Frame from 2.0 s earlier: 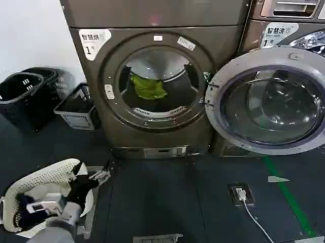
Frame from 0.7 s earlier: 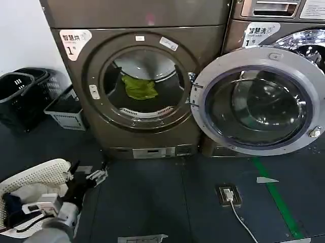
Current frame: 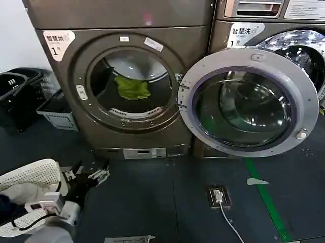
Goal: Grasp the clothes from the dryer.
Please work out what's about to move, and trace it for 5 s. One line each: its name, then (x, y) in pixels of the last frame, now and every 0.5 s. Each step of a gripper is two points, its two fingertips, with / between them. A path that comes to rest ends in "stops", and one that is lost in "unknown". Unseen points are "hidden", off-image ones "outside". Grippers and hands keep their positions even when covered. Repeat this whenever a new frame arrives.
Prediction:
green garment: (133, 88) (133, 88) (128, 88) (126, 88) (126, 92) (126, 96) (126, 100) (122, 104) (120, 109) (119, 114) (117, 121)
left gripper: (82, 161)/(108, 159) (84, 160)/(111, 159) (85, 159)/(111, 158) (86, 159)/(113, 158) (88, 158)/(114, 157) (90, 157)/(116, 157) (90, 158)/(116, 157) (91, 157)/(116, 157) (90, 157)/(116, 156) stops

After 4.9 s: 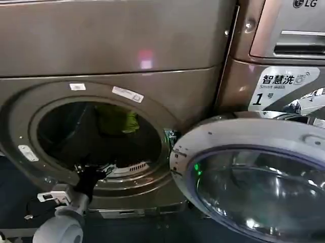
green garment: (117, 119) (116, 128) hidden hidden hidden hidden hidden hidden hidden hidden hidden
left gripper: (89, 154)/(115, 154) (89, 154)/(115, 154) (89, 154)/(115, 154) (91, 154)/(116, 154) (93, 147)/(116, 148) (97, 139)/(118, 140) (101, 132)/(120, 134) (102, 128)/(119, 130) (100, 127)/(115, 128) (99, 127)/(113, 128) (98, 128)/(111, 129)

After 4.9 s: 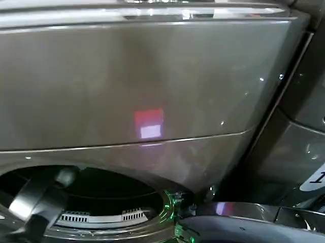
left gripper: (98, 128)/(111, 129) (95, 130)/(109, 131) (95, 132)/(106, 133) (98, 133)/(104, 134) (100, 132)/(103, 132) (102, 132)/(104, 132) (104, 133)/(107, 133) (107, 136)/(110, 136) (110, 143)/(113, 143) (112, 148)/(115, 149) (113, 149)/(116, 149)

